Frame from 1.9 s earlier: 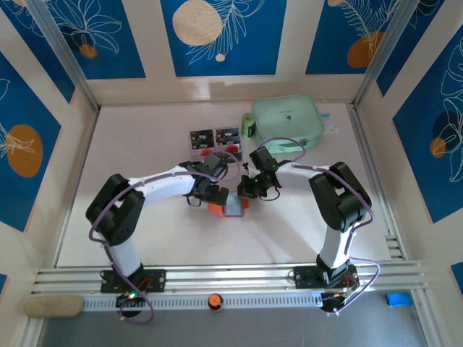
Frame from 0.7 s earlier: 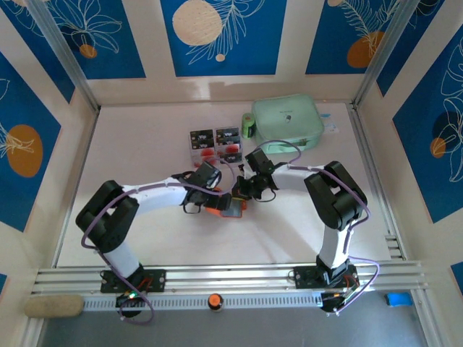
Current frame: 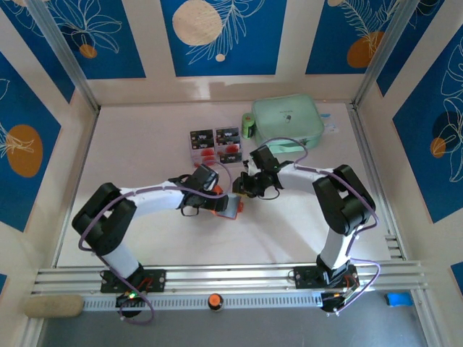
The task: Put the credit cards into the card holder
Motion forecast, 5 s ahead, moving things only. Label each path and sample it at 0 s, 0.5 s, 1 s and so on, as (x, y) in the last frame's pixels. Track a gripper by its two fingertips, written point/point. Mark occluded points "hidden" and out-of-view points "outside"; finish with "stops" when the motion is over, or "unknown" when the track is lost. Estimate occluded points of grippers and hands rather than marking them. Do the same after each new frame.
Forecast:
robot's right gripper: (237, 188)/(241, 190) (237, 191)/(241, 192) (241, 199)/(251, 200) (251, 196)/(253, 196) (247, 184)/(249, 184) (243, 186)/(243, 187) (237, 192)/(237, 192) (237, 191)/(237, 191) (239, 190)/(239, 190) (234, 194)/(235, 194) (234, 194)/(235, 194)

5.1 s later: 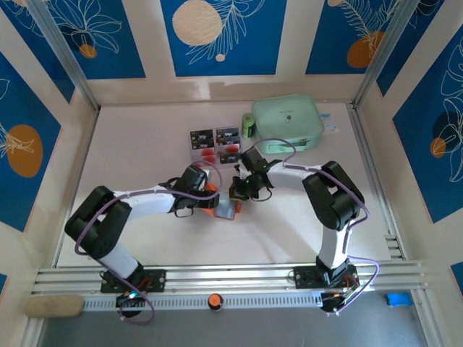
robot's left gripper: (205, 193)/(218, 194) (205, 193)/(217, 194) (205, 193)/(217, 194) (205, 193)/(217, 194) (202, 192)/(223, 193) (188, 188)/(210, 185) (180, 189)/(202, 184) (182, 193)/(203, 191) (183, 191)/(204, 188) (181, 197)/(203, 195) (181, 197)/(203, 195)
robot's right gripper: (235, 193)/(235, 194) (234, 192)/(240, 193) (233, 194)/(238, 195) (228, 192)/(233, 194) (225, 189)/(230, 192) (219, 185)/(226, 189) (207, 180)/(215, 184) (207, 181)/(215, 185) (207, 182)/(214, 186) (208, 181)/(216, 186) (235, 186)/(245, 187)

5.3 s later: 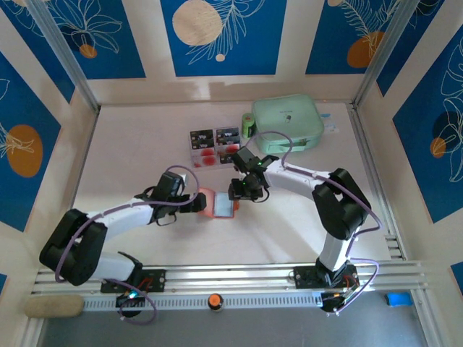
robot's right gripper: (238, 193)/(247, 193) (246, 199)/(246, 199) (245, 199)/(249, 199) (248, 164)/(256, 166) (244, 134)/(254, 136) (242, 121)/(252, 123) (217, 131)/(227, 132) (183, 139)/(193, 138) (177, 144)/(187, 143) (181, 141)/(191, 140) (189, 137)/(199, 136)

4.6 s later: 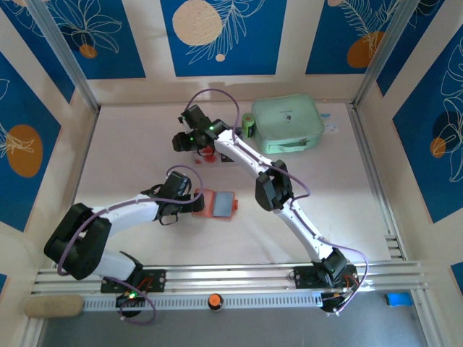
clear card display stand: (218, 146) (225, 144) (231, 142) (234, 142) (234, 142) (234, 142) (234, 142) (234, 142) (231, 143) (226, 145) (223, 147)
robot's right gripper: (181, 141)/(191, 140) (190, 136)/(200, 136) (198, 133)/(209, 134) (210, 134)/(220, 132) (246, 141)/(253, 138) (249, 145)/(257, 139) (252, 141)/(260, 136) (252, 141)/(260, 137) (254, 140)/(259, 137) (248, 144)/(252, 141) (242, 153)/(245, 149)

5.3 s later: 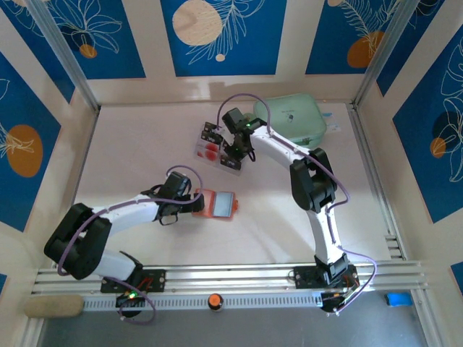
white credit card with red circle: hidden hidden hidden hidden hidden (231, 190) (224, 191) (218, 193) (216, 196) (215, 199) (213, 200)
robot's left gripper: (175, 198)/(199, 196) (175, 198)/(199, 196) (175, 198)/(199, 196) (175, 198)/(199, 196) (177, 200)/(201, 197) (180, 205)/(204, 203) (178, 207)/(203, 204) (175, 205)/(200, 201) (170, 207)/(195, 203) stops
robot's right gripper: (240, 151)/(244, 148) (240, 151)/(243, 148) (238, 149)/(239, 149) (240, 142)/(240, 142) (244, 168)/(244, 168) (241, 187)/(242, 187) (232, 189)/(233, 189) (228, 189)/(228, 189) (225, 193)/(225, 193) (225, 196)/(225, 196) (222, 196)/(222, 196)

